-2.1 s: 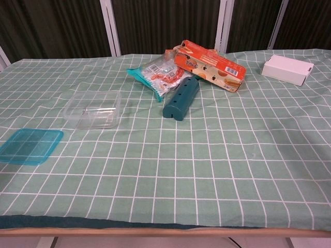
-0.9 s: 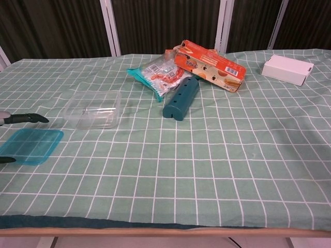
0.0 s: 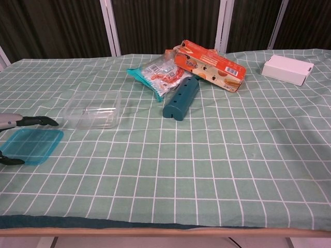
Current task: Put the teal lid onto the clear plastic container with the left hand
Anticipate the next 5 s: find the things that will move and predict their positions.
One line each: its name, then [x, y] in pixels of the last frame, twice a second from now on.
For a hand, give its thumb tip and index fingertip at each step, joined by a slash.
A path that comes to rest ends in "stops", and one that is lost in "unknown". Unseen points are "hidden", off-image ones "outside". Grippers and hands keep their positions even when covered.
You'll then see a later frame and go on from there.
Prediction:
teal plastic lid: [30, 146] [31, 146] [31, 146] [29, 146] [24, 147] [23, 124] [35, 88] [75, 89] [87, 97] [87, 103] [88, 104]
left robot hand: [25, 162]/[58, 125] [28, 164]/[61, 127] [29, 164]/[62, 128] [28, 164]/[60, 126] [23, 164]/[56, 127] [20, 142]/[54, 101] [38, 105]/[67, 63] [84, 101]/[103, 67] [98, 109]/[114, 78] [97, 115]/[114, 85] [98, 117]/[115, 86]

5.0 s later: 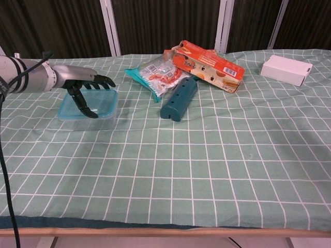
left robot hand: [98, 117]/[115, 86] [97, 118]/[114, 88] [96, 119]/[113, 88] [96, 119]/[112, 88] [95, 118]/[111, 88] [95, 114]/[112, 82] [83, 119]/[105, 78] [83, 133]/[107, 91] [83, 139]/[107, 99] [83, 138]/[107, 97] [70, 131]/[94, 89]

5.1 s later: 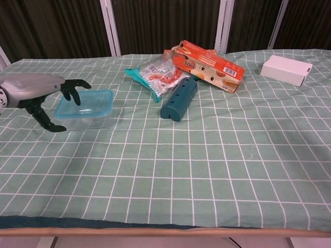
left robot hand: [66, 129]/[91, 87] [60, 134]/[85, 93] [58, 136]/[82, 95] [63, 128]/[85, 87] [70, 111]/[90, 70] [71, 114]/[89, 80] [72, 113]/[90, 81] [69, 113]/[87, 83] [70, 111]/[87, 84] [71, 109]/[88, 86] [70, 109]/[87, 87]

